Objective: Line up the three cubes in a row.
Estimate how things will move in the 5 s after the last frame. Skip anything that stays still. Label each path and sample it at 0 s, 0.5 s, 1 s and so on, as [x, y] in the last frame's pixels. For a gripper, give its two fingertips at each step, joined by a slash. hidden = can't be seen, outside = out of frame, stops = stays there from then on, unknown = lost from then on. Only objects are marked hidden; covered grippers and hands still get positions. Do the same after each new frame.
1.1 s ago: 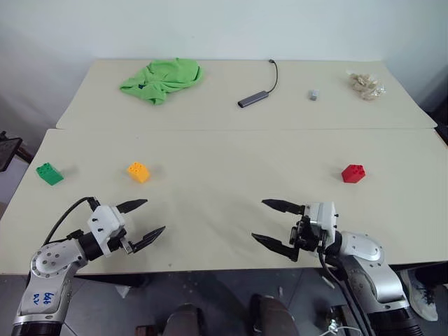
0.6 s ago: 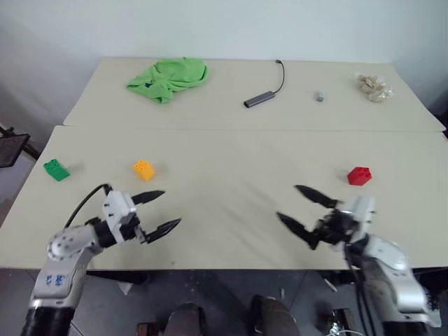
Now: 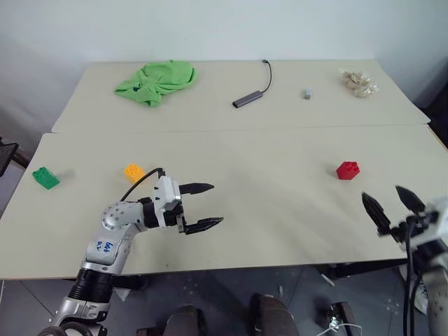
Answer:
red toy brick: [348, 170] [354, 173] [313, 180] [271, 188] [264, 191] [256, 194] [251, 195] stops
green toy brick: [46, 178] [50, 174] [48, 175] [46, 176] [48, 175] [49, 174] [49, 173] [48, 172] [47, 170] [106, 175] [204, 190]
left gripper: [214, 186]/[224, 218] [211, 195]/[221, 226] [202, 189]/[214, 219] [180, 188]/[196, 214] [114, 208]/[138, 217] [47, 228]/[81, 220] [15, 225]/[51, 206] [26, 203]/[52, 191] [36, 181]/[53, 175] [97, 174]/[111, 177] [201, 183]/[205, 197]
right gripper: [396, 186]/[363, 192] [357, 165]/[345, 160] [315, 171]/[309, 177] [274, 176]/[272, 192] [268, 175]/[264, 199] [262, 174]/[257, 205] [260, 171]/[252, 206] [263, 171]/[253, 205] [266, 172]/[253, 204] [274, 175]/[260, 207] [283, 183]/[269, 216]

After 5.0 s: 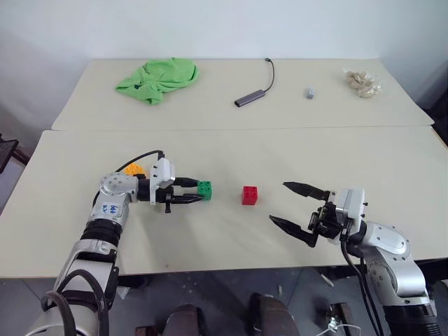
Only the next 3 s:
yellow toy brick: [134, 174] [134, 173] [137, 172] [139, 175] [138, 181] [158, 192] [168, 197]
left gripper: [201, 183]/[205, 197] [174, 183]/[187, 204] [107, 197]/[134, 208] [96, 197]/[123, 201] [128, 180]/[145, 188] [154, 180]/[164, 199] [162, 178]/[167, 207]
right gripper: [283, 183]/[269, 216] [281, 188]/[269, 220] [270, 184]/[260, 217] [268, 182]/[258, 215] [272, 181]/[259, 214] [278, 183]/[264, 216] [282, 183]/[269, 217]

